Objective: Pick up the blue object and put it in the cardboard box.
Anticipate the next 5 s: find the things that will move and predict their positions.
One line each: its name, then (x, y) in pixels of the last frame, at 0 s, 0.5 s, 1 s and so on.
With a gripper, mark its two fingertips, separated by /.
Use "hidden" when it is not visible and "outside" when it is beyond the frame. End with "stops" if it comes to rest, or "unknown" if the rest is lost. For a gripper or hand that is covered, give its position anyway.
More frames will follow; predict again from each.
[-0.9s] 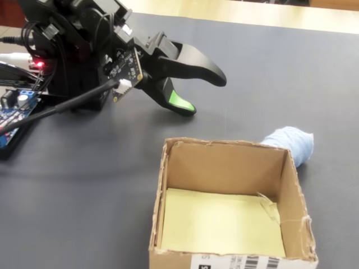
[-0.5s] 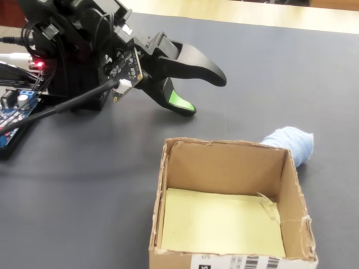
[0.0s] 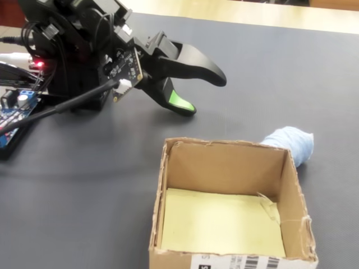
light blue yarn spool: (285, 151) (285, 151) (285, 151) (285, 151) (285, 151) (285, 151) (285, 151) (285, 151) (291, 136) (297, 121) (293, 115)
black robot gripper: (194, 112)/(224, 83) (194, 112)/(224, 83) (194, 112)/(224, 83) (194, 112)/(224, 83) (197, 110)/(226, 82) (215, 113)/(247, 88) (236, 118)/(273, 97) (257, 122)/(298, 106) (268, 119)/(306, 103) (278, 116)/(313, 100) (279, 117)/(311, 102)

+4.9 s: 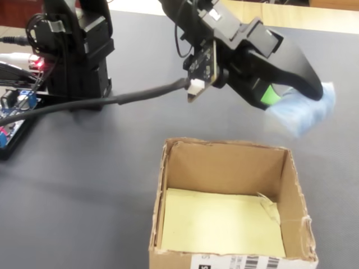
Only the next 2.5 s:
light blue yarn spool: (301, 109) (259, 138) (229, 197) (224, 212) stops
black robot gripper: (286, 113)/(319, 98) (252, 130)/(279, 120) (241, 135)/(266, 113) (245, 92)/(271, 53) (227, 93)/(254, 56) (204, 107)/(232, 78)

